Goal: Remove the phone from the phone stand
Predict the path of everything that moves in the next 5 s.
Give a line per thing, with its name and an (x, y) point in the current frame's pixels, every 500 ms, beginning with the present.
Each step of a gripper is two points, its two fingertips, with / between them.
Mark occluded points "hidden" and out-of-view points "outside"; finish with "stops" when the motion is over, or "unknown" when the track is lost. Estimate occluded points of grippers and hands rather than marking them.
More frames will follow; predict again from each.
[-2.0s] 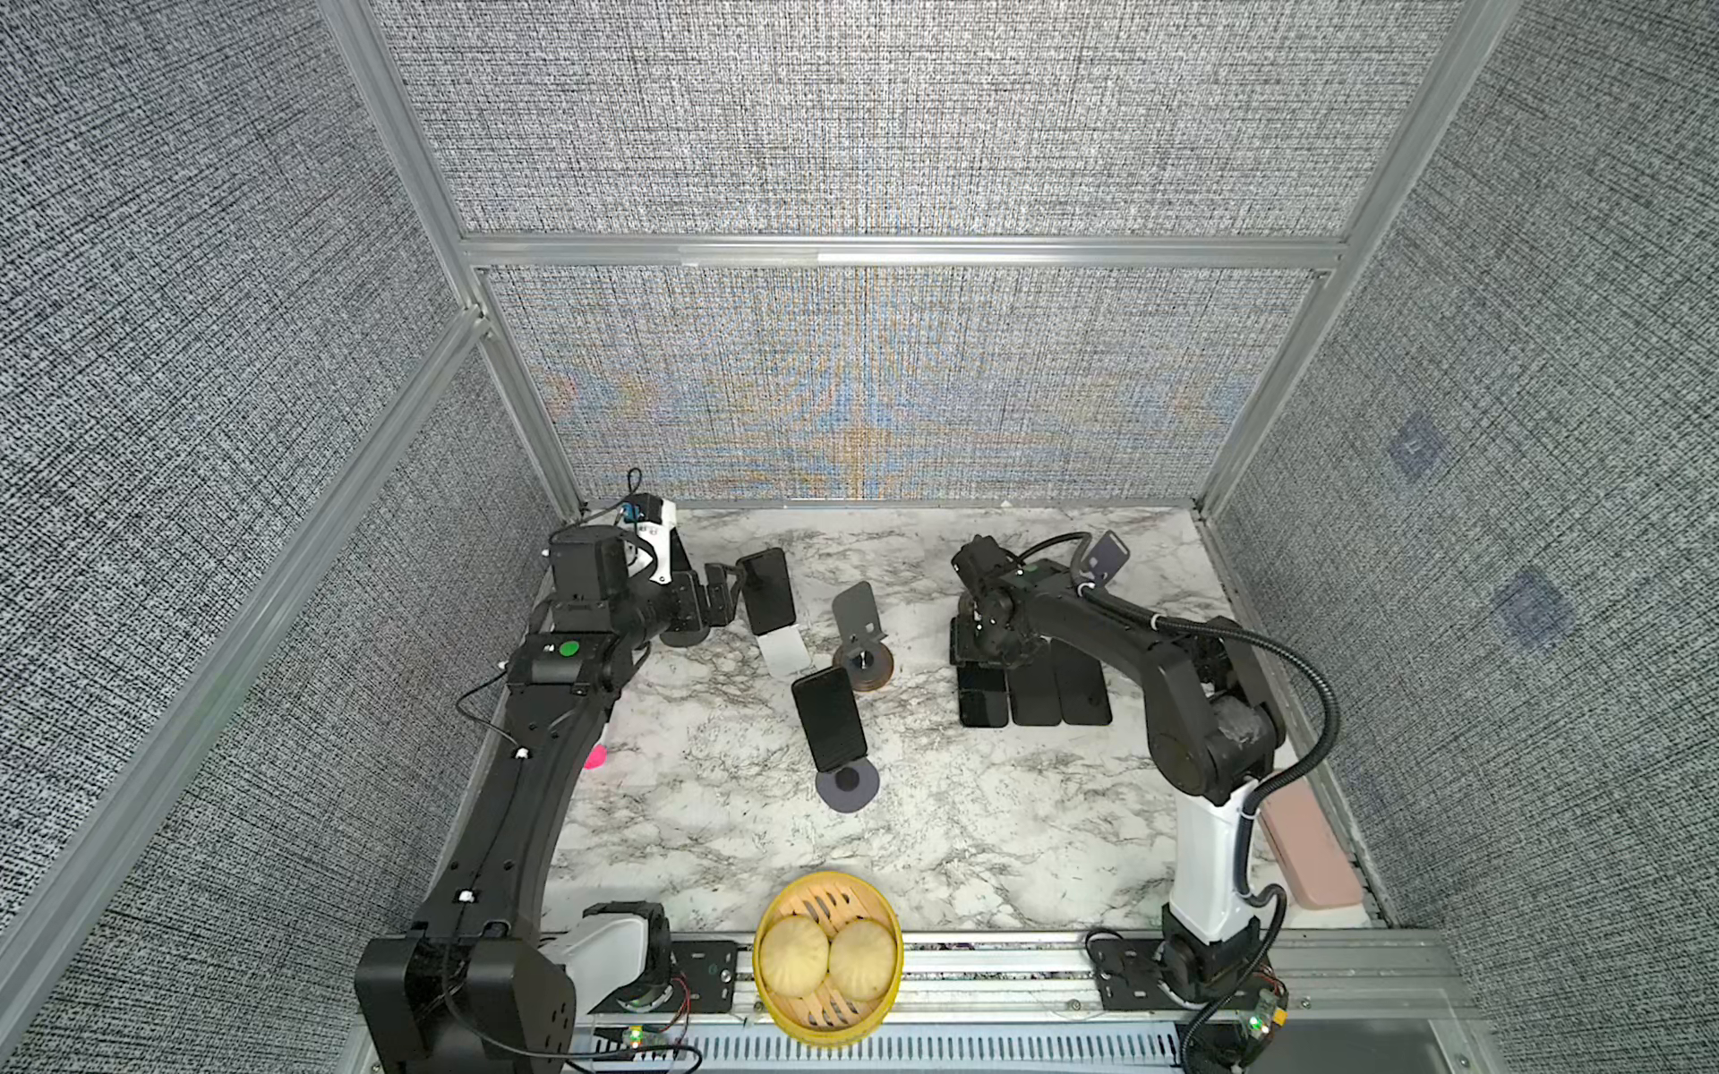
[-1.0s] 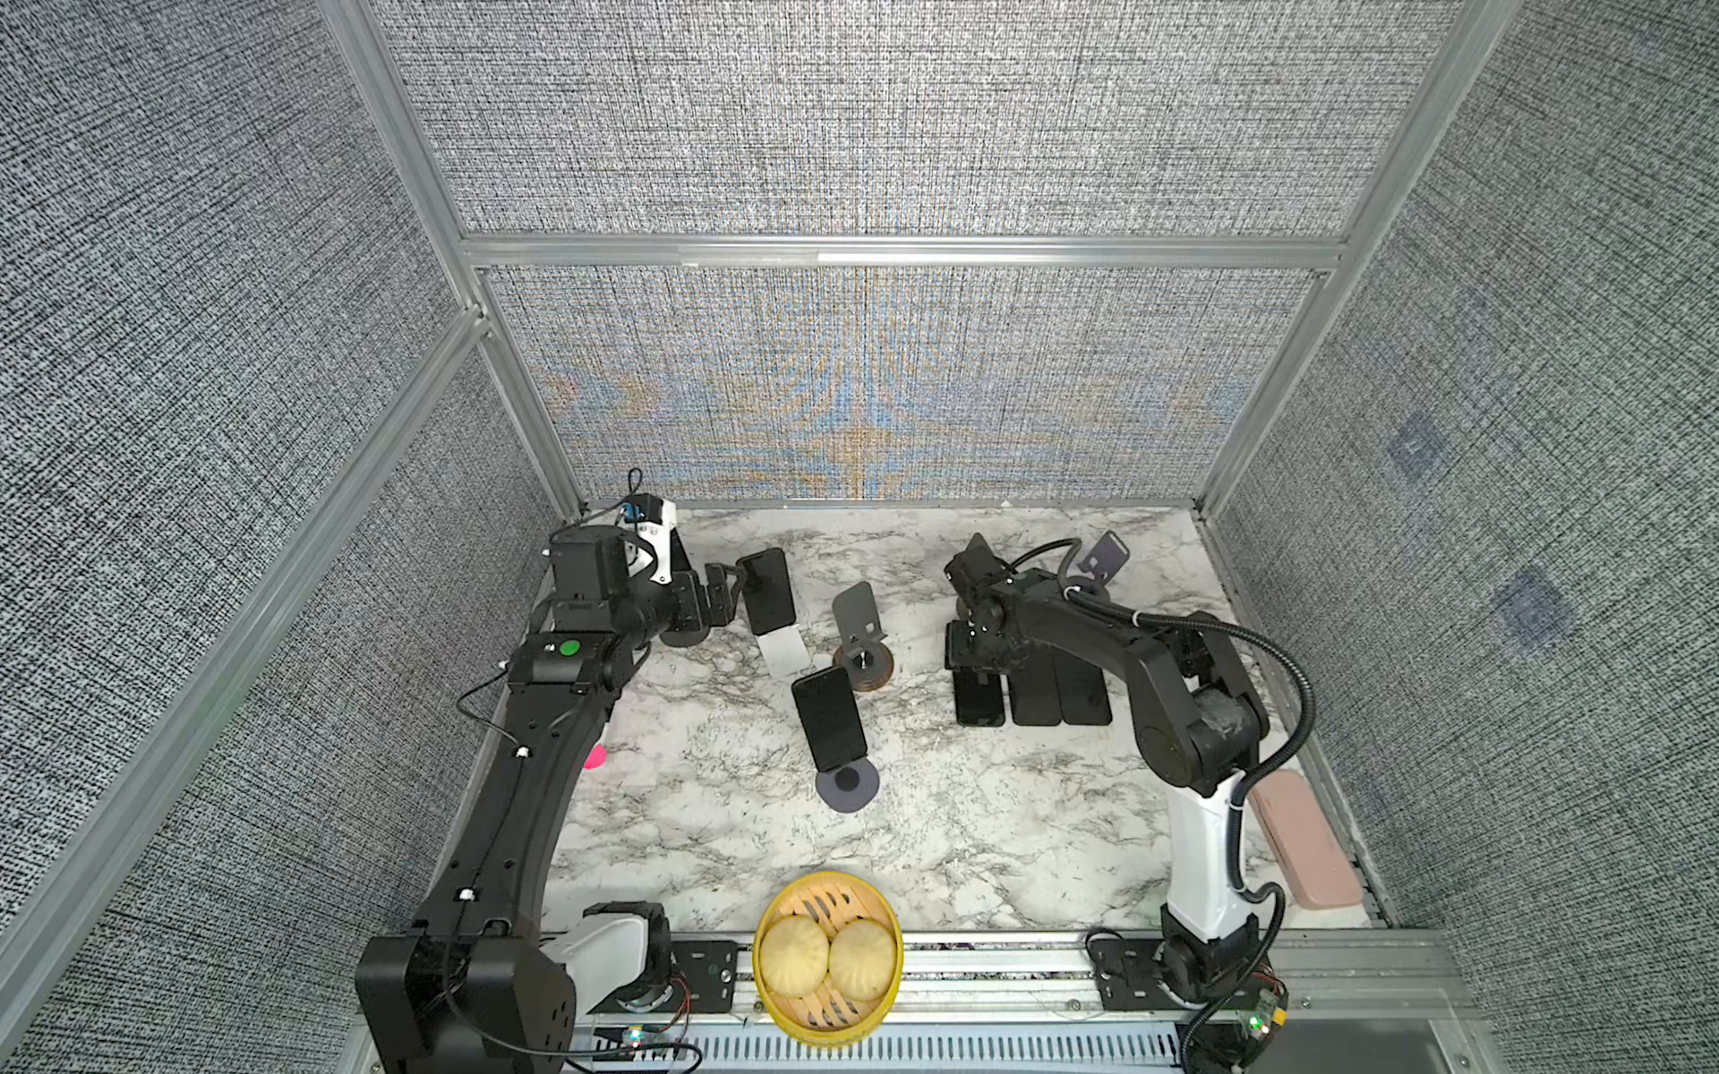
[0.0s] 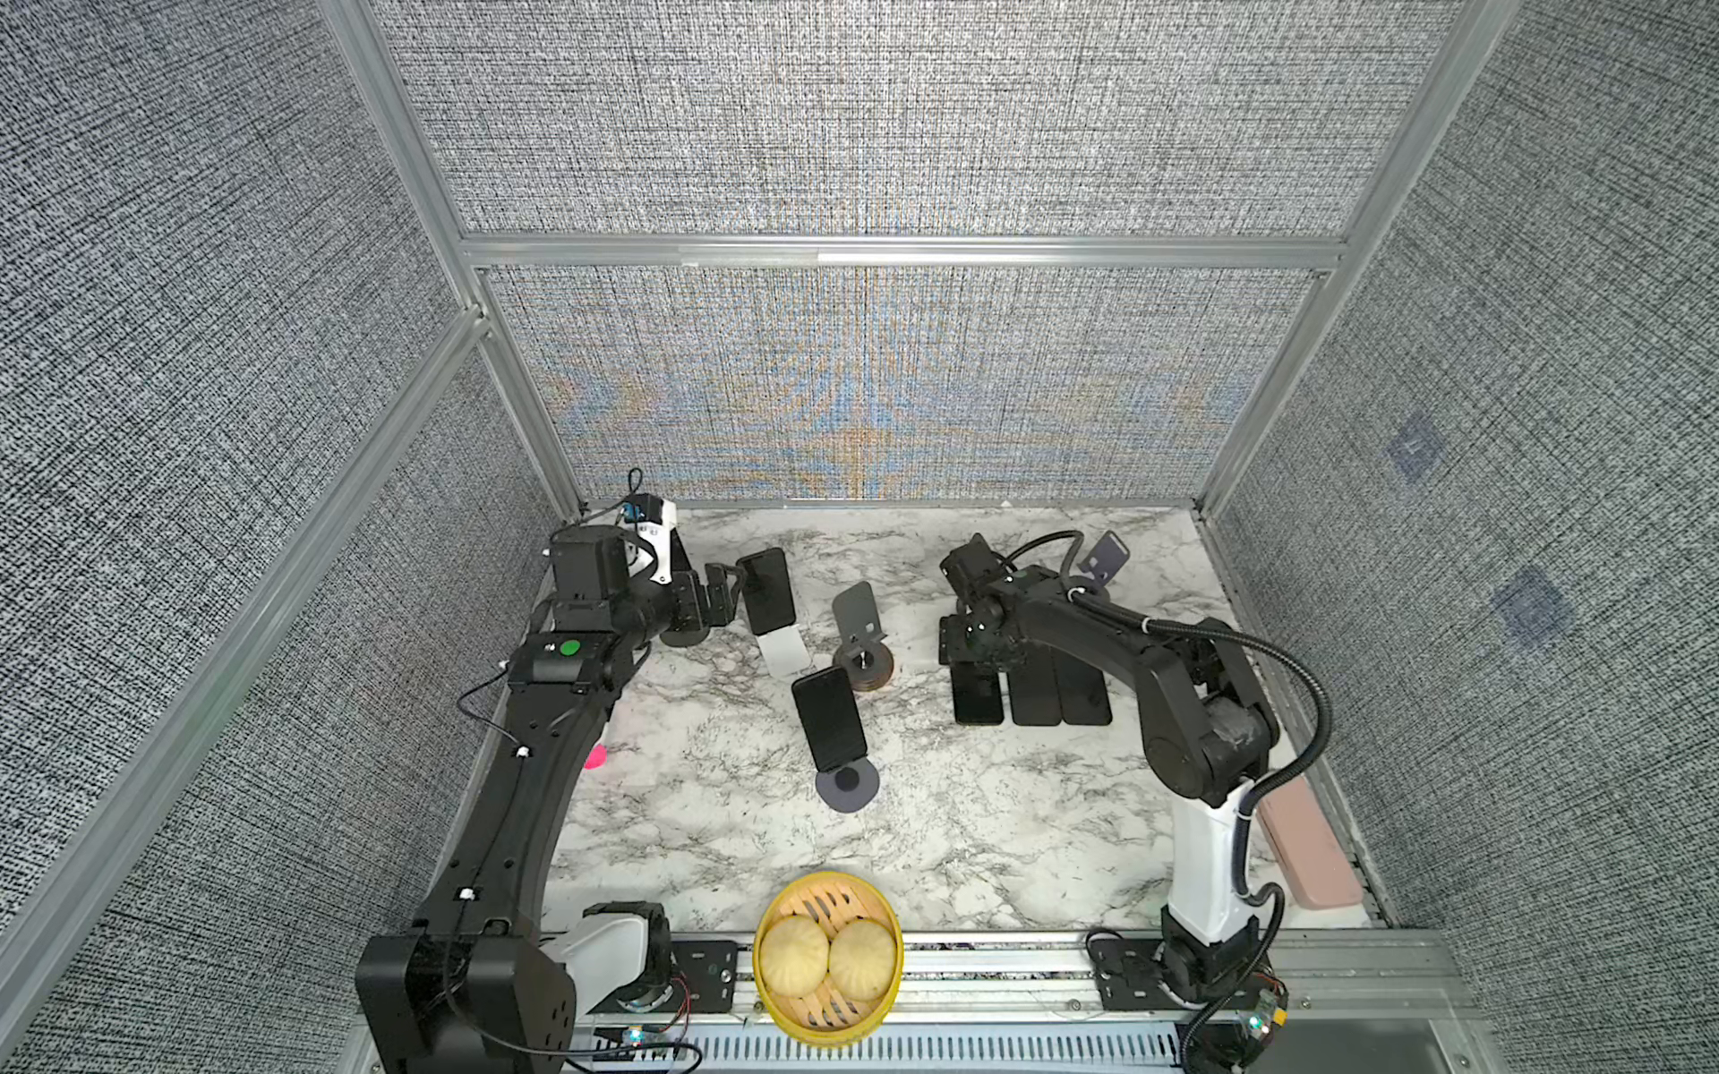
robot's right gripper: (948, 654)/(997, 657) (913, 669)/(949, 669) (919, 675)/(948, 675) (926, 672)/(954, 672) (929, 674)/(958, 673) (915, 668)/(962, 663) (875, 700)/(942, 673) (794, 752)/(858, 711) (788, 724)/(855, 693) (793, 712)/(853, 688) (800, 708)/(847, 690)

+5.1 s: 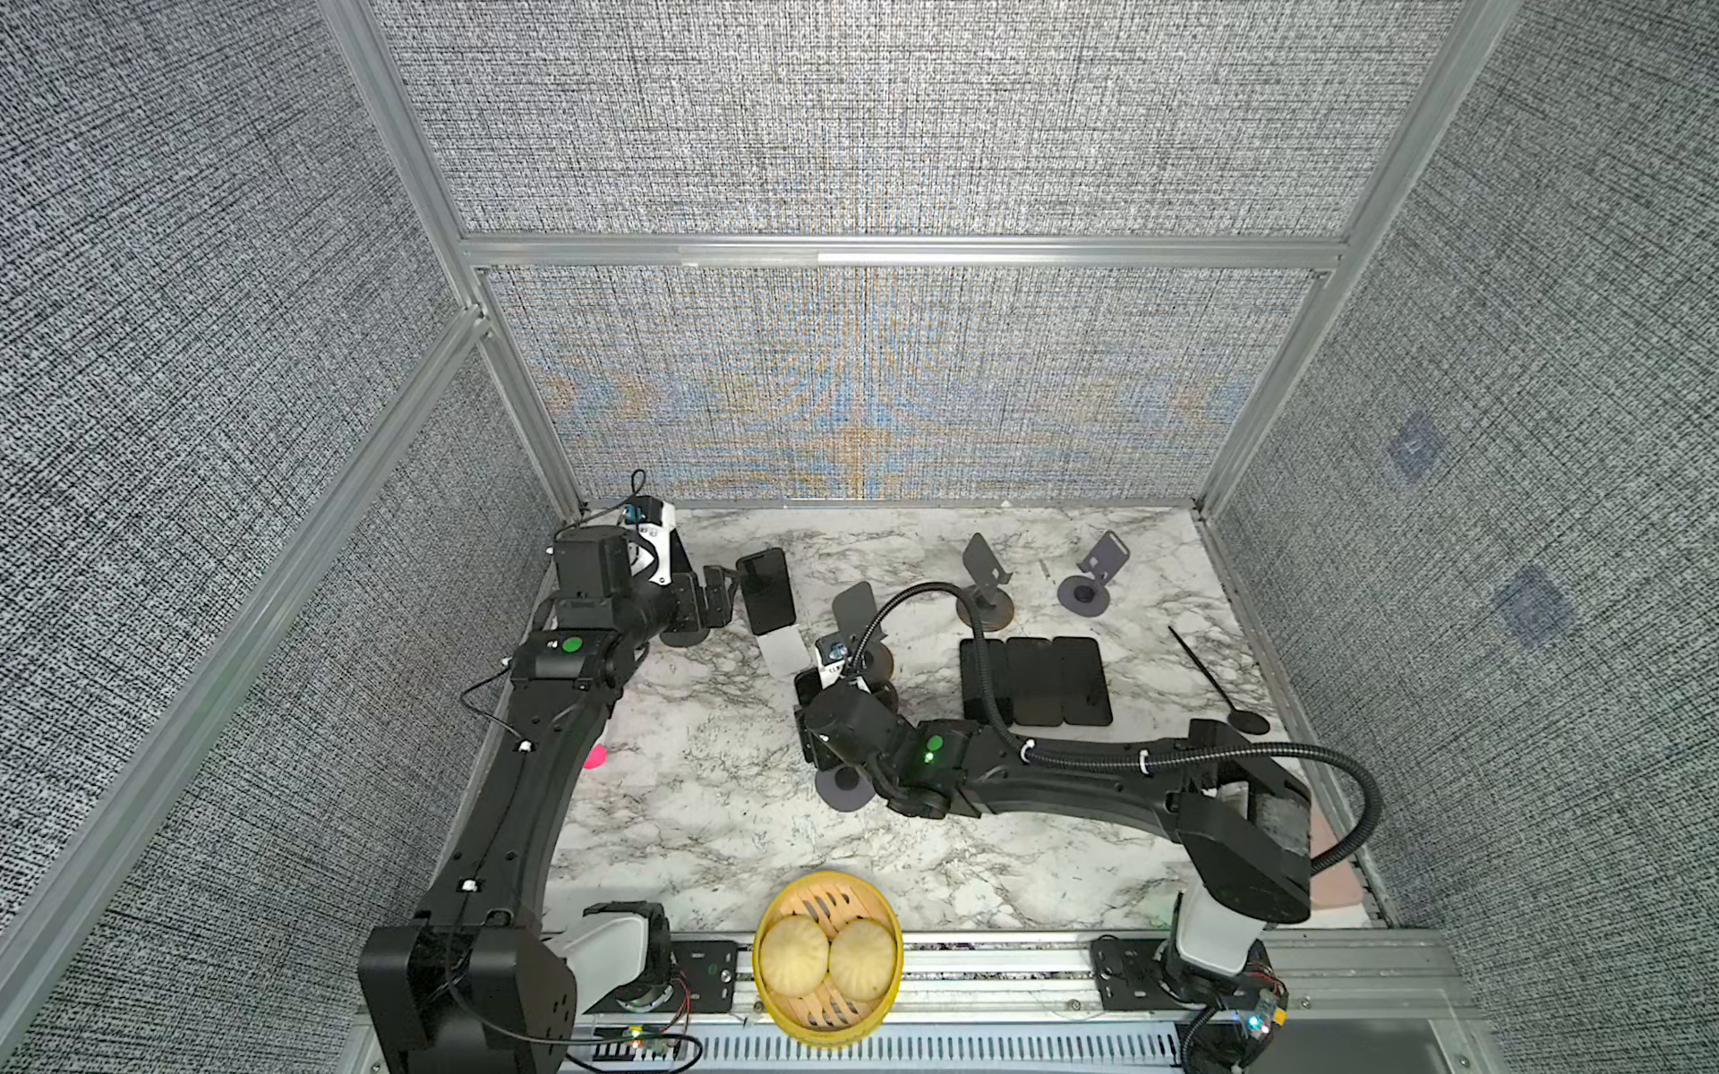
black phone: (830, 714) (842, 707) (890, 697) (956, 718) (1026, 745) (1096, 773) (1099, 776) stops
robot's right gripper: (799, 707)/(847, 689) (806, 701)/(855, 683) (845, 694)/(895, 677) (1005, 684)/(1056, 677) (1074, 738)/(1124, 737) (1066, 761)/(1114, 762) (1069, 762)/(1116, 764) (1076, 770)/(1123, 773) stops

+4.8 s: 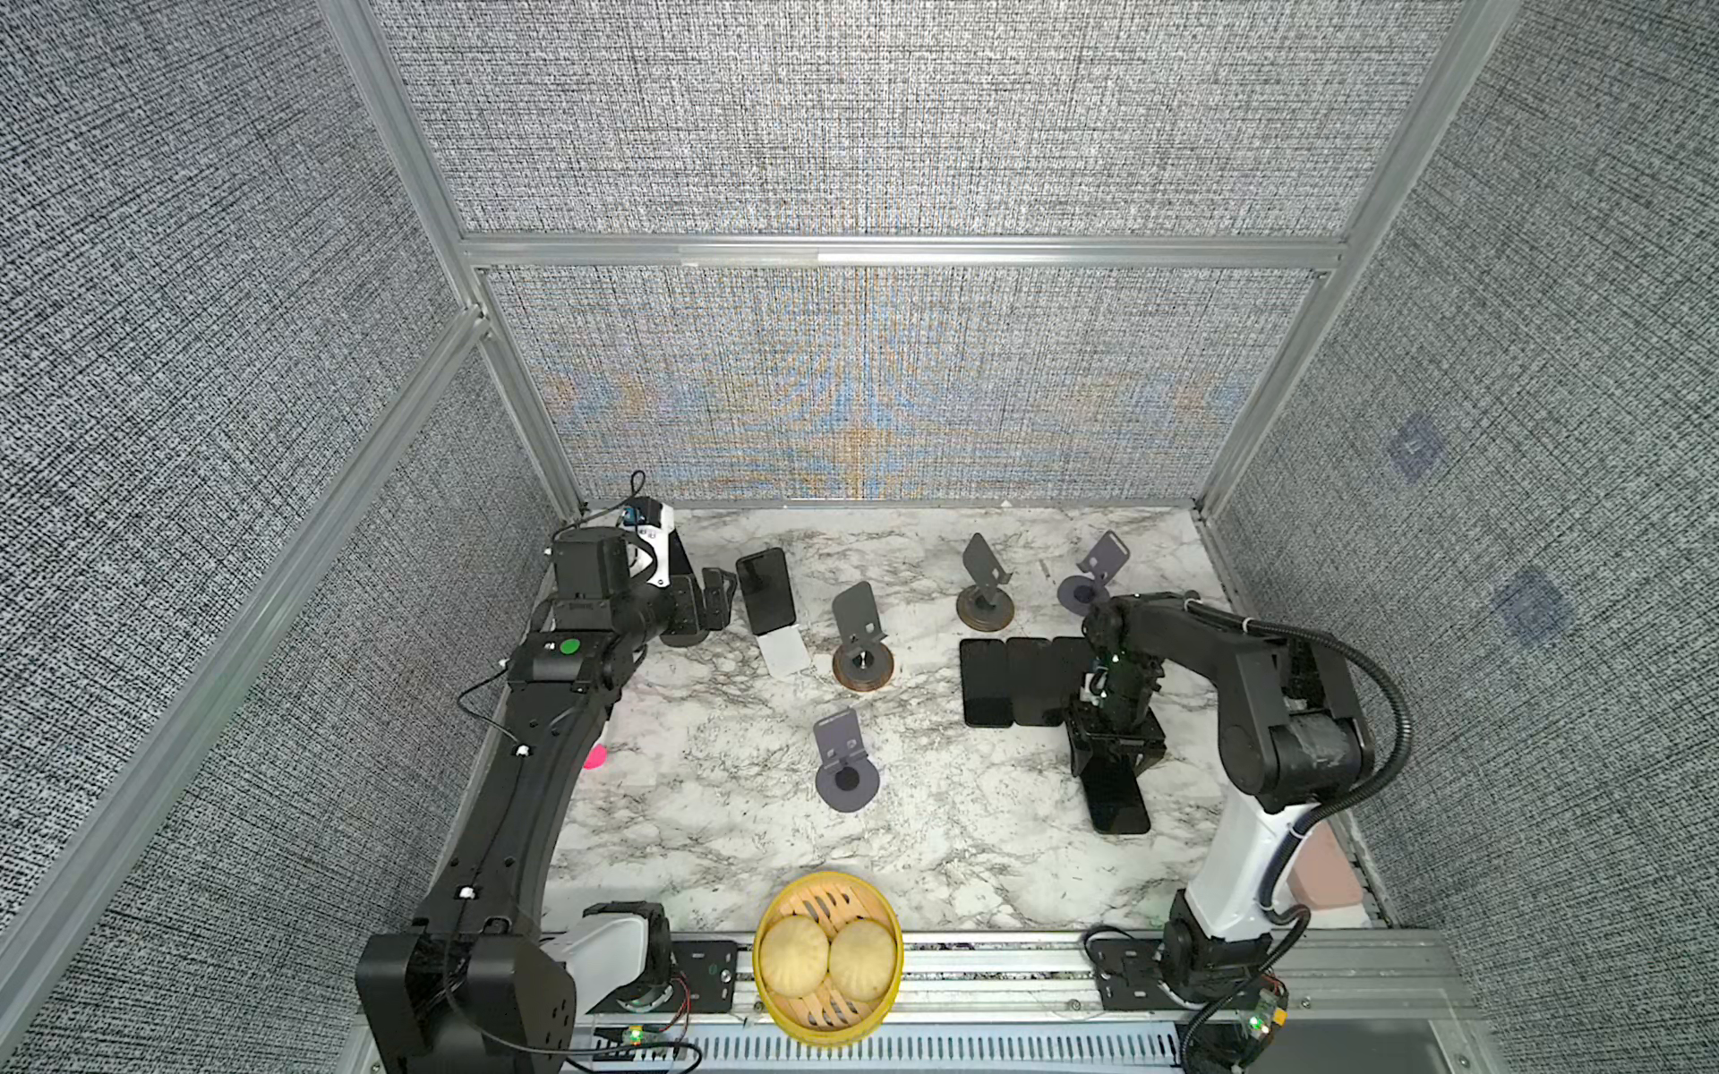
robot's left gripper: (667, 581)/(734, 580) (667, 581)/(734, 580) (667, 581)/(734, 580) (667, 580)/(734, 580) (666, 580)/(734, 580) (666, 579)/(734, 579) (666, 579)/(733, 579) (667, 581)/(735, 580) (722, 609)/(791, 608) (735, 581)/(800, 568) (738, 582)/(794, 568)
robot's right gripper: (1076, 774)/(1124, 777) (1074, 774)/(1126, 777) (1062, 769)/(1121, 774) (1059, 752)/(1114, 756) (1064, 764)/(1120, 768) (1068, 764)/(1119, 768) (1066, 754)/(1122, 757) (1056, 720)/(1120, 719) (1014, 676)/(1080, 676) stops

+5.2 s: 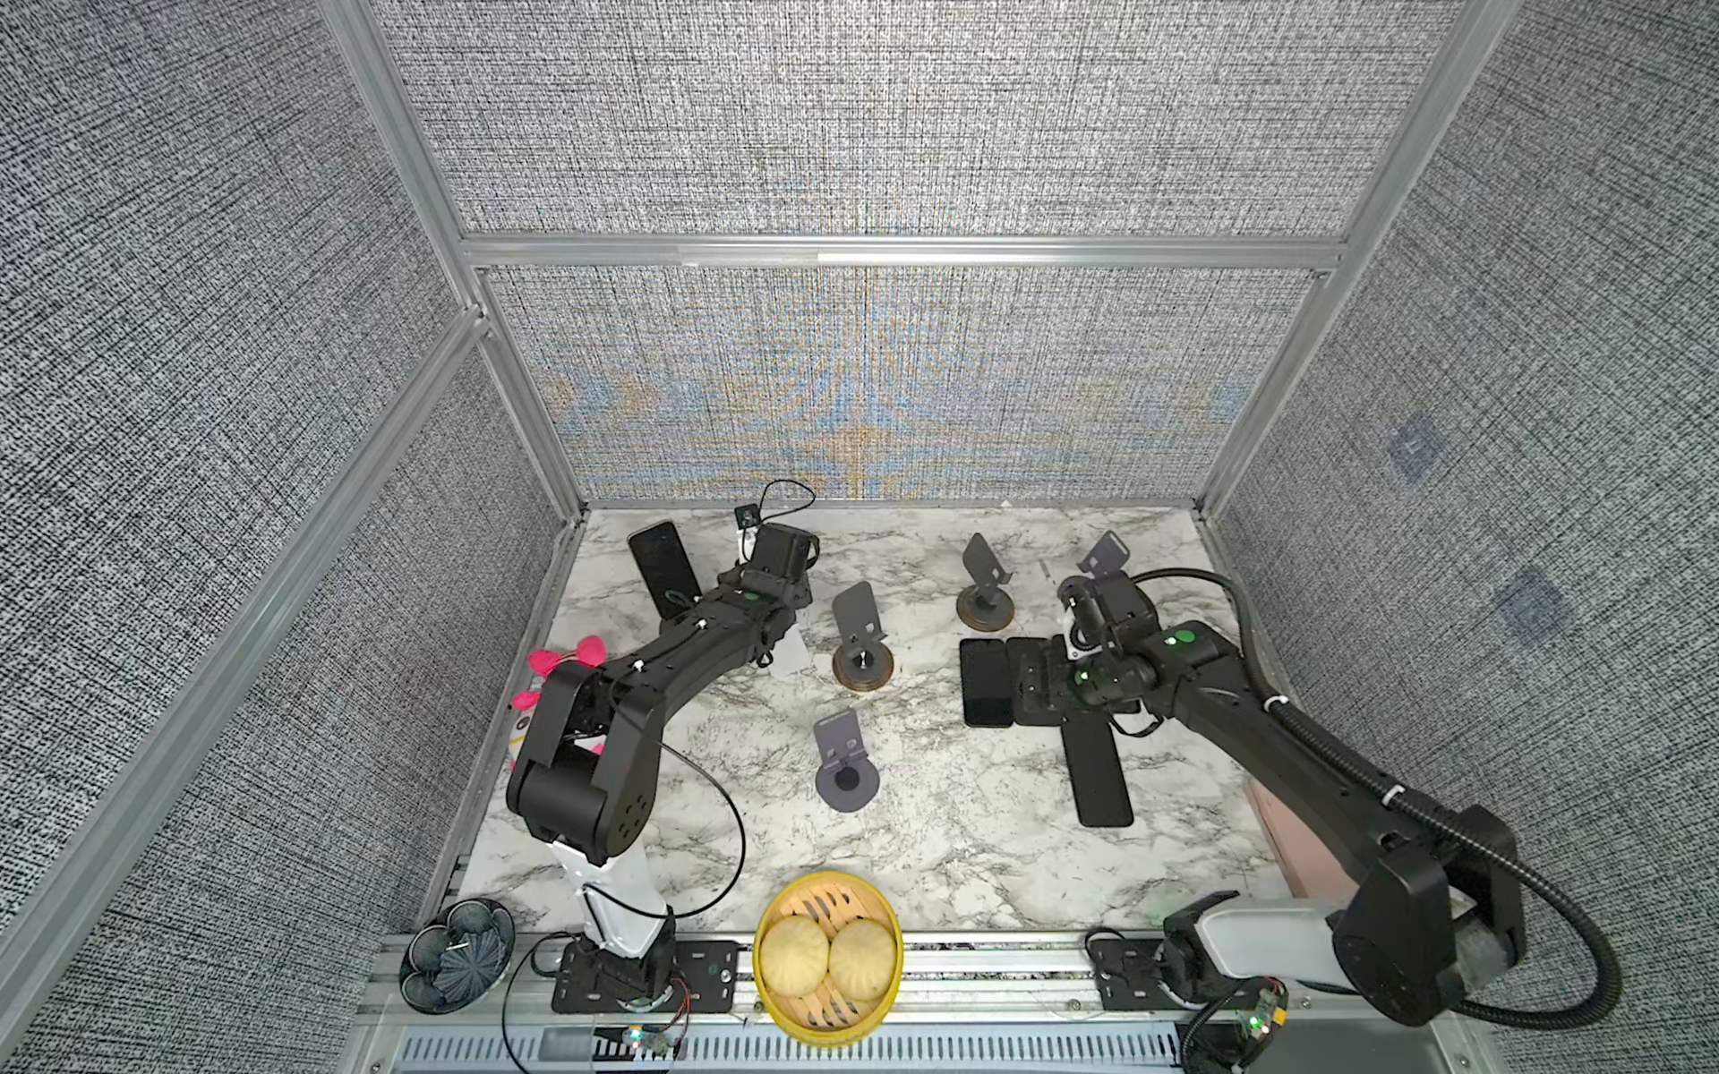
black phone: hidden hidden hidden (763, 583) (771, 601) (807, 627) (819, 636) (819, 636) (829, 635) (902, 635) (1023, 713)
robot's left gripper: (739, 582)/(787, 571) (739, 579)/(784, 568) (734, 576)/(781, 565) (729, 565)/(779, 554) (720, 583)/(769, 575) (789, 613)/(824, 610) (793, 619)/(826, 614) (794, 618)/(826, 614) (787, 614)/(832, 611) (774, 605)/(821, 604) (765, 604)/(815, 602)
robot's right gripper: (1021, 689)/(1087, 691) (1030, 689)/(1092, 697) (1017, 686)/(1074, 696) (995, 686)/(1042, 692) (933, 695)/(966, 678) (864, 664)/(888, 645) (830, 651)/(847, 638) (830, 641)/(833, 638) (833, 639)/(835, 638) (915, 628)/(917, 628) (1047, 713)/(1049, 713)

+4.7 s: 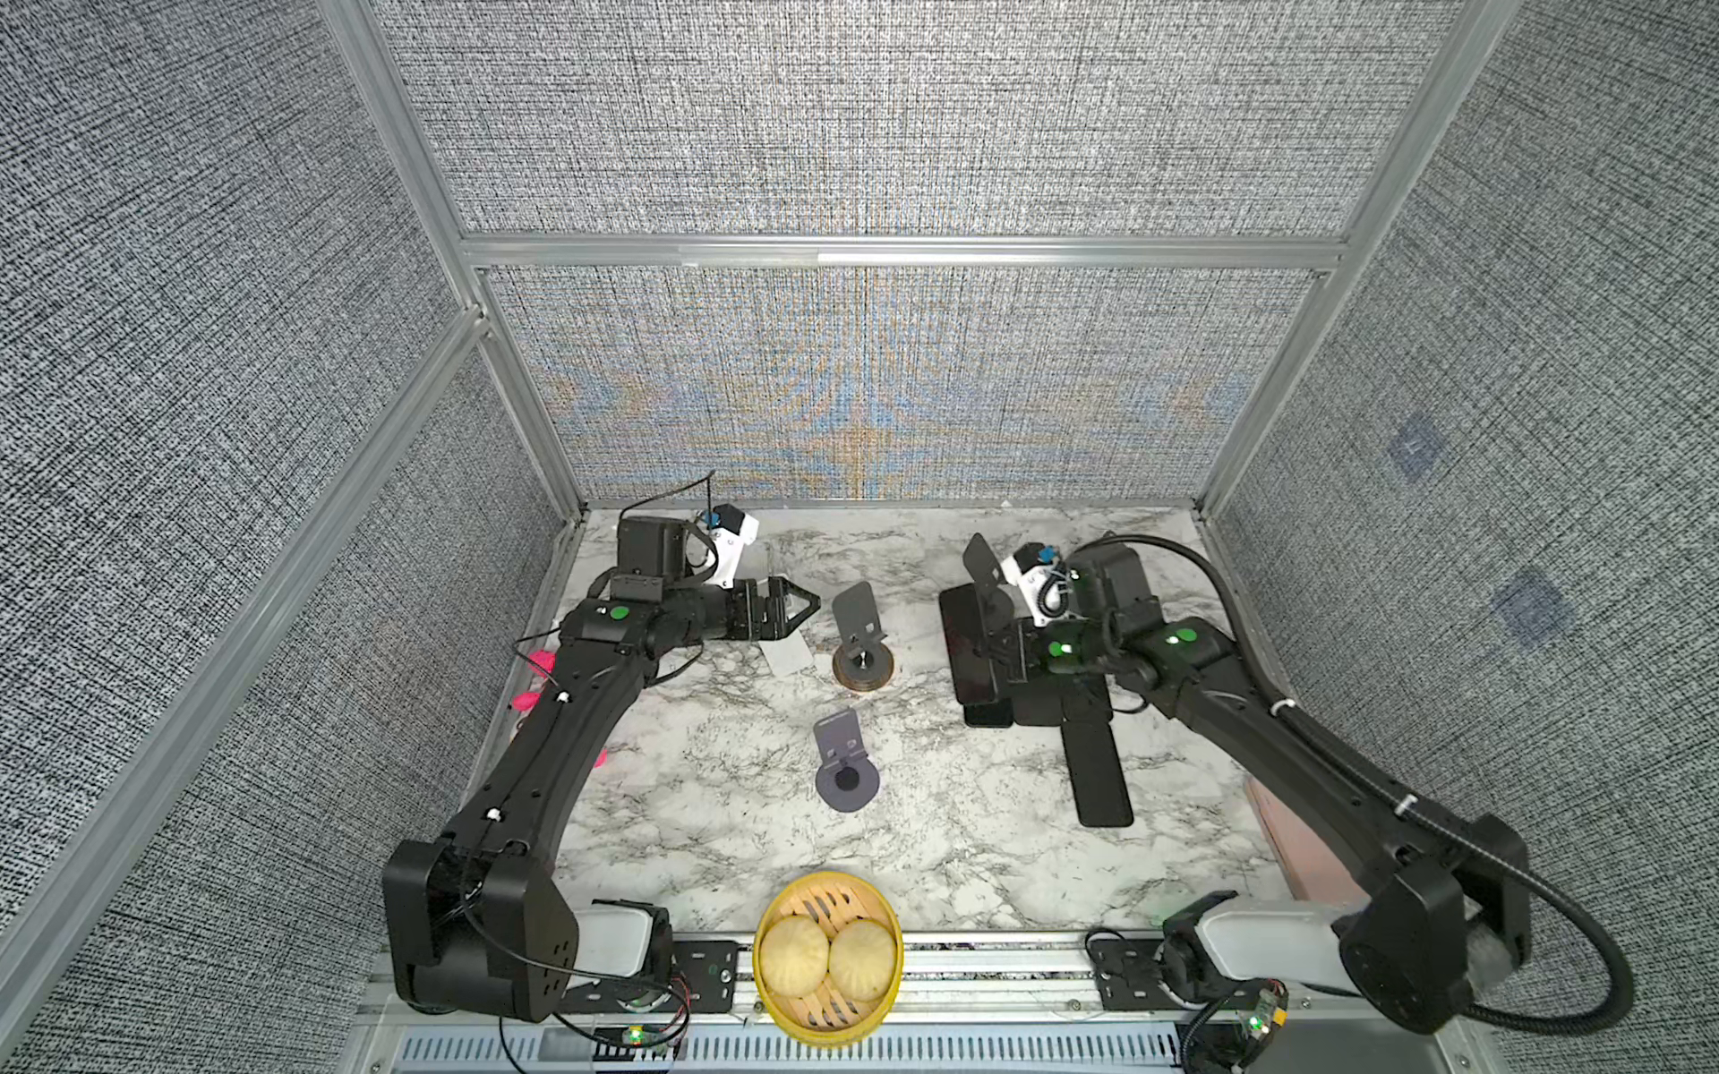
black phone: (970, 647) (1058, 757) (1051, 780) stops
robot's right gripper: (981, 646)/(982, 646) (1068, 752)/(1070, 752) (1064, 778)/(1066, 778) (1055, 772)/(1057, 772) (1056, 771)/(1059, 772) (1055, 774)/(1064, 777) (1056, 774)/(1066, 778) (1047, 756)/(1058, 758) (996, 760)/(1003, 760) (984, 776)/(987, 776) (1007, 787)/(1009, 787)

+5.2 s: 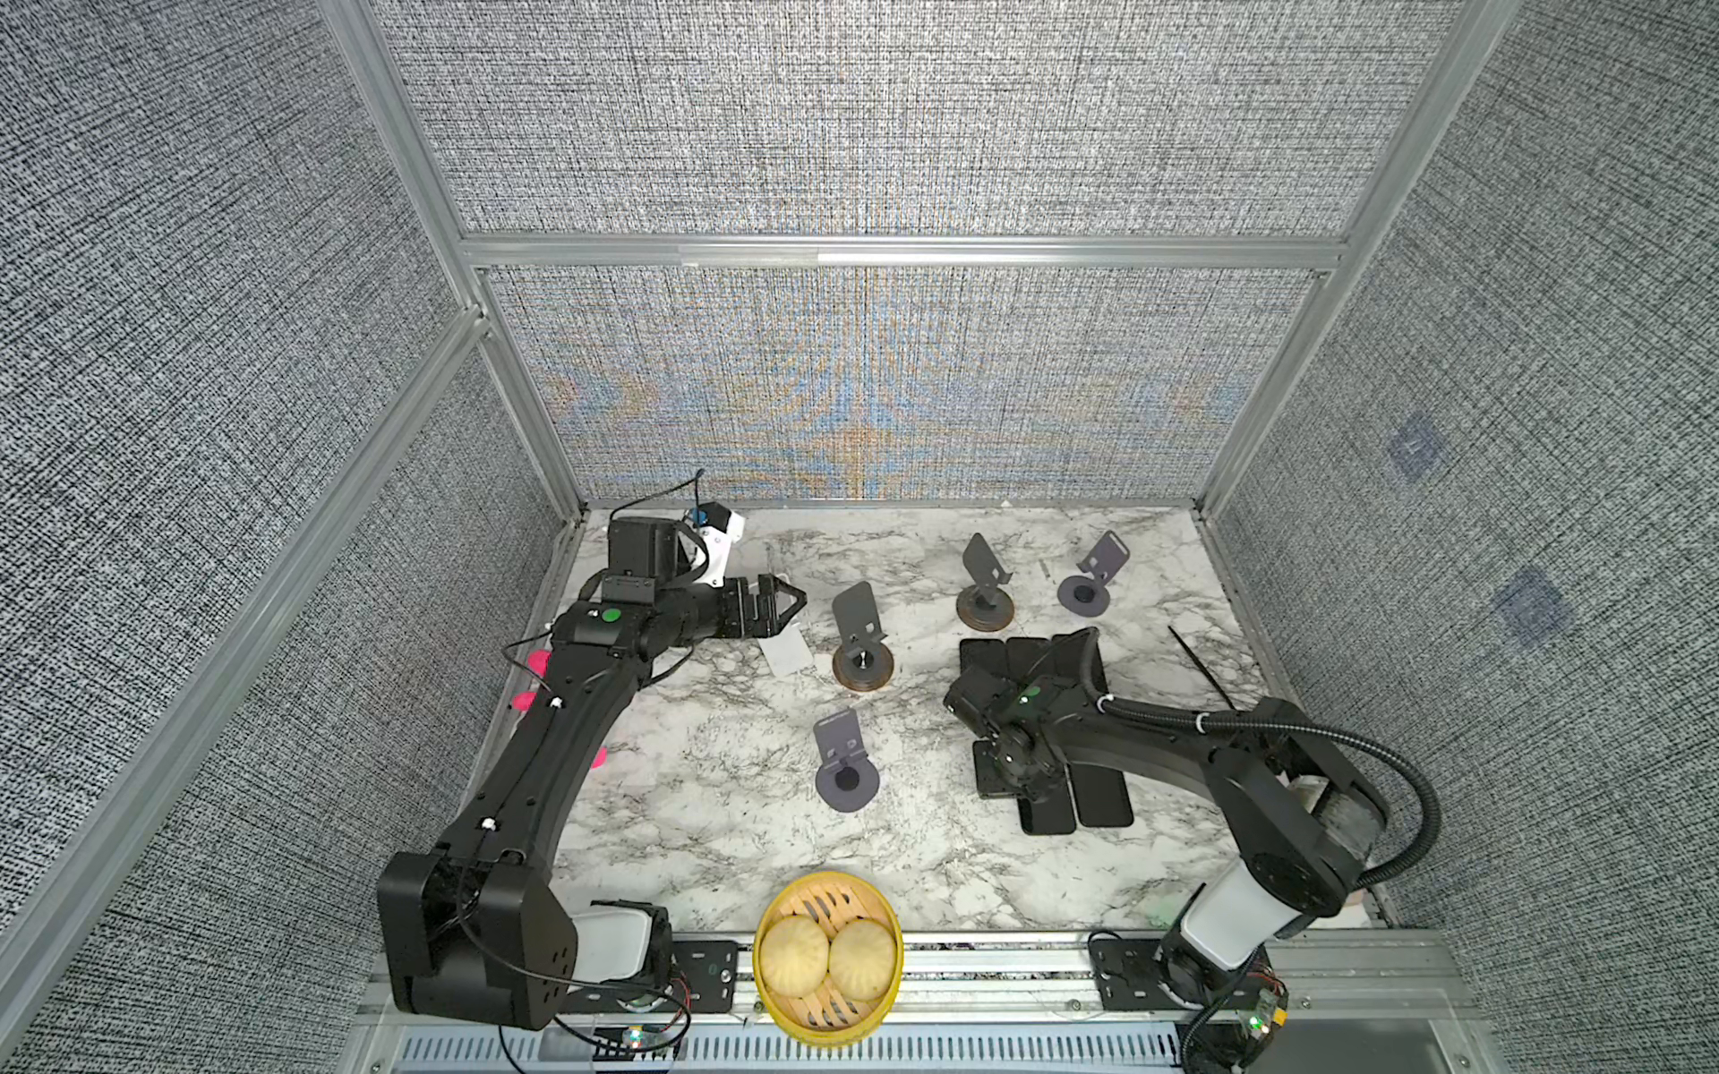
robot's left gripper: (750, 600)/(804, 599) (750, 600)/(804, 599) (750, 600)/(804, 598) (736, 597)/(793, 598) (666, 588)/(738, 584) (624, 570)/(694, 553) (624, 551)/(685, 526) (621, 560)/(679, 534) (623, 554)/(679, 531) stops
robot's right gripper: (1010, 783)/(1011, 783) (1016, 780)/(1018, 780) (1004, 776)/(1029, 775) (968, 734)/(1036, 728) (969, 709)/(1037, 700) (979, 741)/(1047, 734) (982, 762)/(1048, 757) (983, 771)/(1048, 766) (976, 768)/(1041, 762) stops

